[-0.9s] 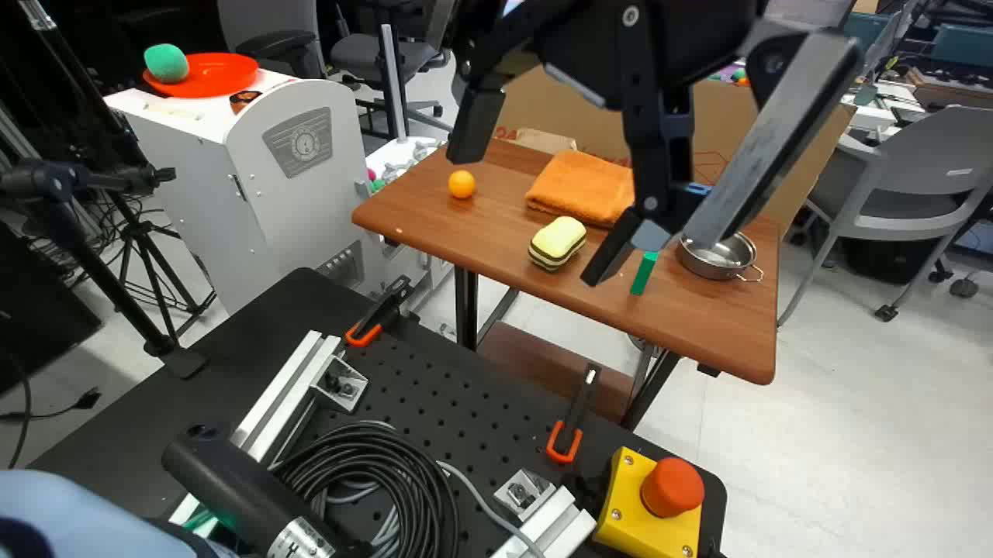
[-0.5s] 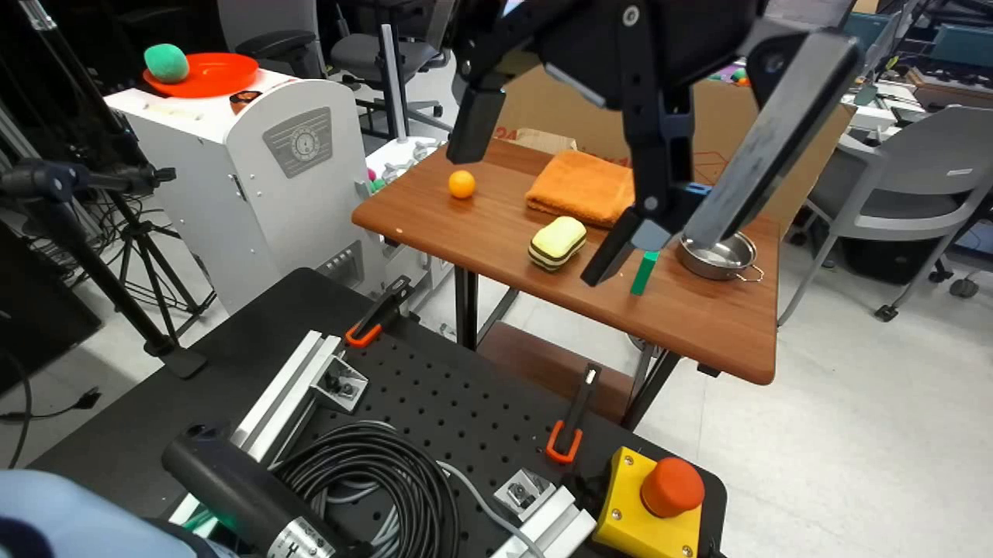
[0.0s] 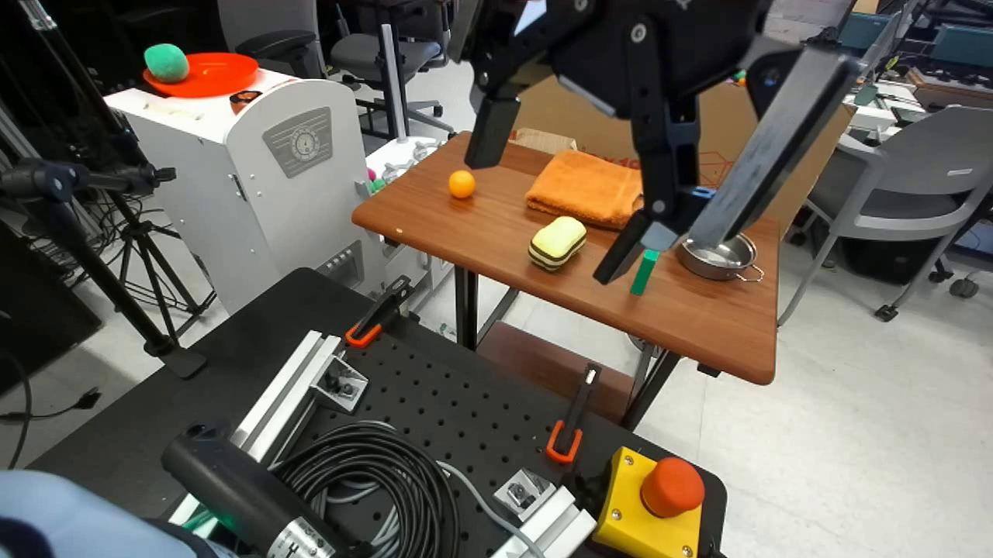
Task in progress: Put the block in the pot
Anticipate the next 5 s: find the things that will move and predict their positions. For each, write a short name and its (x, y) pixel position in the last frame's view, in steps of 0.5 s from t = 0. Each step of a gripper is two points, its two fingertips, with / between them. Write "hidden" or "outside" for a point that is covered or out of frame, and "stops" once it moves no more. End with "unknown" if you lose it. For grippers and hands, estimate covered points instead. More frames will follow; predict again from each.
green block: (644, 273) (644, 273) (644, 273) (644, 273) (645, 271) (652, 254) (659, 237) (672, 222) (713, 219) (733, 229) (731, 243)
black robot gripper: (479, 163)/(604, 279) (538, 191)/(633, 261) (568, 210)/(654, 262) (591, 227)/(673, 269) (613, 241)/(688, 273) (626, 237)/(681, 260) (640, 233)/(674, 247) (658, 229)/(677, 236) (700, 224)/(718, 232) (719, 235)/(738, 242) (717, 251)/(735, 259)

